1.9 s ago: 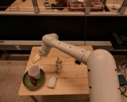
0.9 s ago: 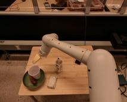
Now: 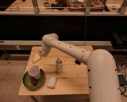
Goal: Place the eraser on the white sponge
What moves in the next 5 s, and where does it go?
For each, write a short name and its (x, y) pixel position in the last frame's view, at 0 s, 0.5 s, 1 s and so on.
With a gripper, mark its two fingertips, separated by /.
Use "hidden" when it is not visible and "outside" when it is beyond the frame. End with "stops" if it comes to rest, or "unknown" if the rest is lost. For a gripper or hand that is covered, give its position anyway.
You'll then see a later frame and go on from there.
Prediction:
robot's right gripper: (44, 58)/(34, 64) (45, 57)/(35, 63) (56, 46)/(44, 51) (73, 43)/(60, 45) (76, 43)/(62, 45) (79, 46)/(65, 46) (86, 58)/(74, 53) (83, 61)/(73, 55) (83, 60)/(73, 55) (83, 61)/(73, 55) (80, 60)/(74, 58)

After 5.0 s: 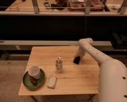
black eraser: (77, 59) (76, 60) (76, 53) (72, 63) (68, 72) (61, 82) (56, 86) (54, 85) (53, 83) (52, 82) (51, 82)
robot's right gripper: (80, 60)/(74, 58) (75, 60)/(74, 60) (75, 53)/(74, 53) (71, 62)/(70, 62) (67, 69)/(66, 69) (59, 78)/(58, 78) (54, 86)/(54, 85) (53, 83)/(53, 83) (52, 81)/(51, 81) (52, 80)/(50, 80) (54, 81)/(46, 79)

